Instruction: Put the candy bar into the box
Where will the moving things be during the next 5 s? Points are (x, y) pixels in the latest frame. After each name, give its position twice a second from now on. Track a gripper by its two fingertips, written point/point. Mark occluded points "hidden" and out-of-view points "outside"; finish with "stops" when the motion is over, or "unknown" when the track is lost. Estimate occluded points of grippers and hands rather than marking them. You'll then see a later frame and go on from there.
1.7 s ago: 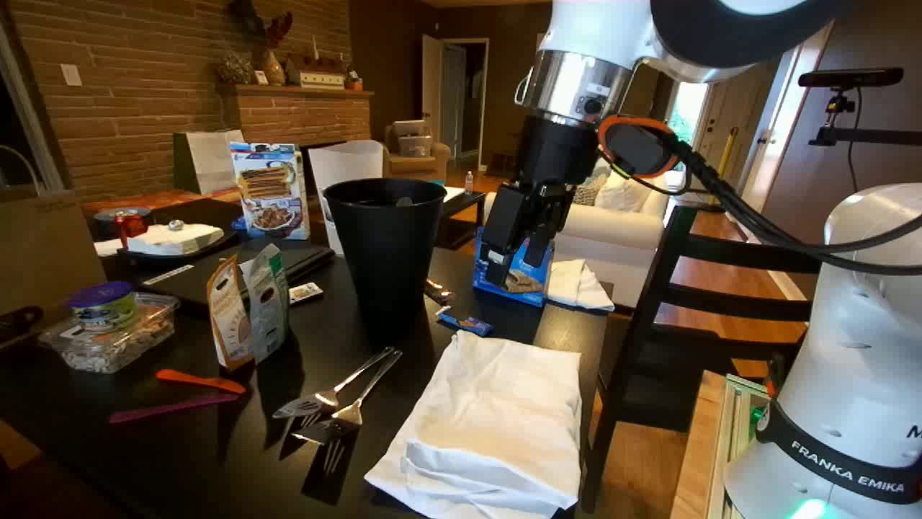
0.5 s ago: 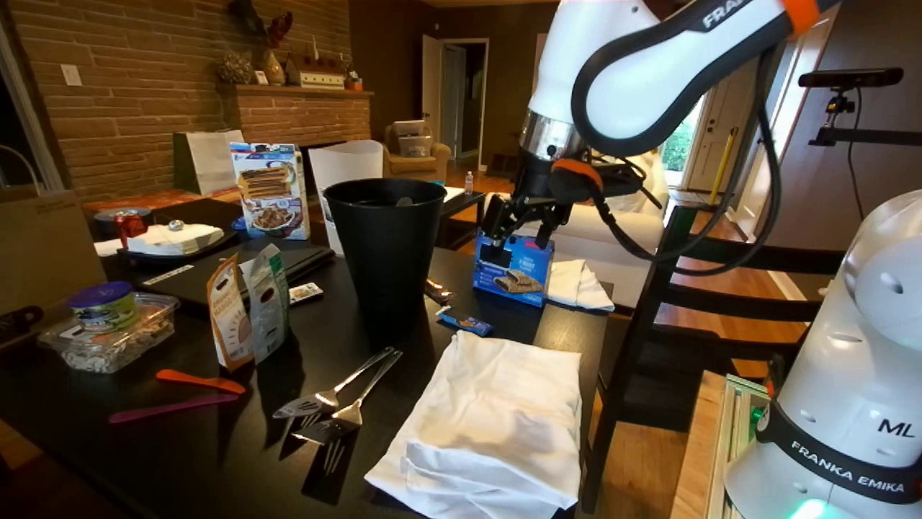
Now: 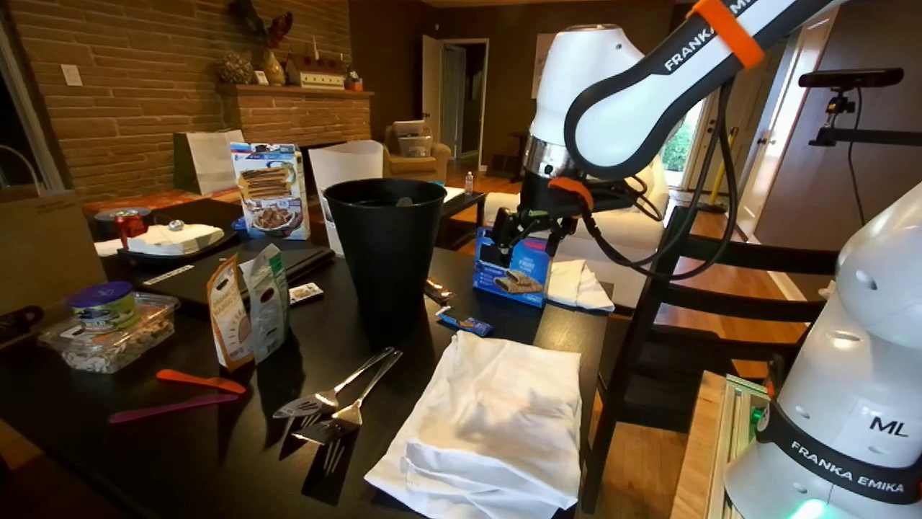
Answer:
gripper: (547, 253)/(506, 262) (556, 261)/(514, 267) (567, 289)/(525, 291) (568, 296)/(526, 298) (567, 309)/(524, 309) (537, 325)/(497, 320) (522, 323)/(484, 316) (514, 331)/(482, 324) (500, 333)/(488, 331) (491, 334)/(491, 334) (491, 330)/(491, 330)

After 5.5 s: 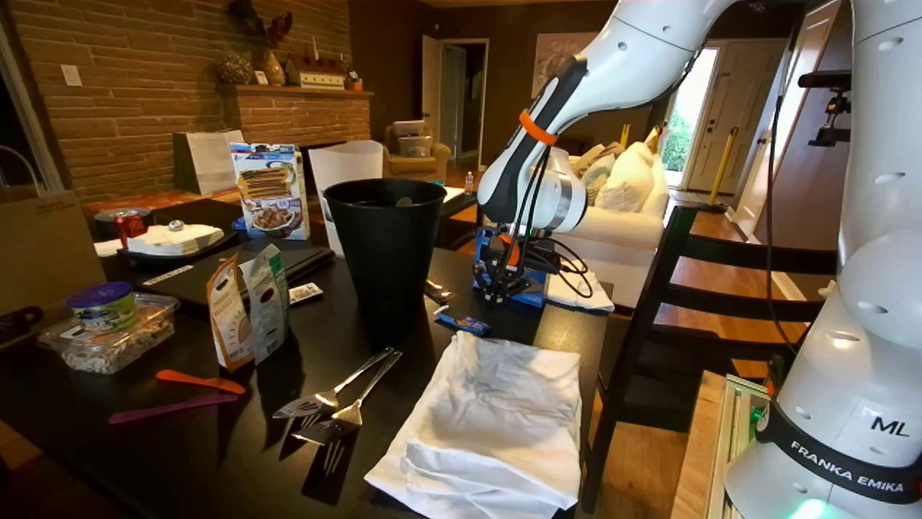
blue wrapped candy bar: (462, 323) (462, 323) (462, 323) (462, 322) (460, 321) (458, 318) (471, 307) (495, 289) (501, 272) (506, 255) (512, 239)
gripper: (490, 309)/(490, 308) (497, 317)/(476, 312) (504, 327)/(466, 320) (497, 330)/(464, 325) (487, 330)/(473, 327) (480, 324)/(477, 324) (487, 308)/(485, 307) (526, 281)/(523, 281) (531, 277)/(529, 277) (527, 261)/(524, 261) (527, 227)/(524, 227)

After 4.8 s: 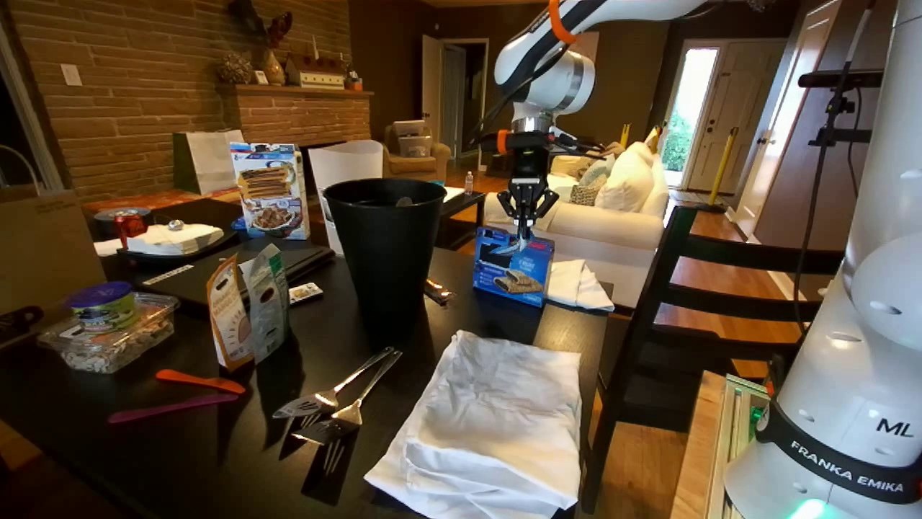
blue wrapped candy bar: (510, 245) (514, 230) (519, 215) (528, 204) (540, 203) (533, 202) (534, 202) (537, 200) (525, 200) (519, 202) (526, 207)
gripper: (527, 239)/(524, 239) (526, 214)/(524, 214) (529, 203)/(527, 203) (542, 189)/(539, 190) (555, 189)/(553, 190) (547, 187)/(545, 189) (549, 187)/(547, 188) (551, 183)/(549, 185) (541, 180)/(540, 182) (531, 182)/(530, 184) (538, 186)/(538, 188)

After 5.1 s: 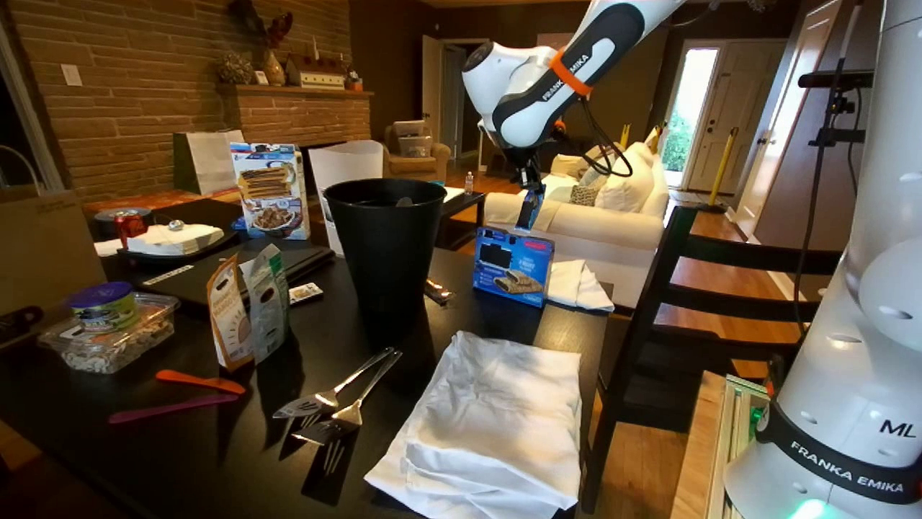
blue wrapped candy bar: (529, 209) (532, 217) (533, 223) (535, 229) (536, 236) (537, 241) (536, 247) hidden hidden hidden hidden
gripper: (539, 188)/(539, 190) (541, 195)/(541, 197) (541, 200)/(542, 202) (541, 205)/(542, 207) (542, 210)/(543, 212) (544, 214)/(545, 216) (546, 217)/(546, 219) (545, 224)/(545, 226) (544, 222)/(545, 231) (543, 220)/(544, 232) (543, 201)/(544, 225)

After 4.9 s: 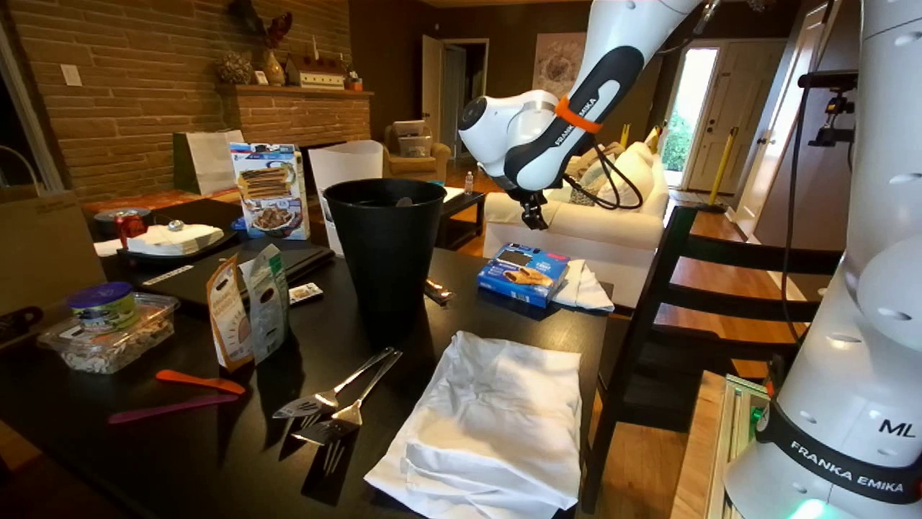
gripper: (543, 202)/(543, 225) (543, 200)/(543, 228) (552, 205)/(547, 230) (552, 222)/(539, 238) (547, 233)/(530, 243) (543, 243)/(528, 248) (542, 249)/(528, 252) (533, 255)/(527, 256) (529, 255)/(529, 255) (528, 252)/(528, 252) (524, 245)/(524, 245)

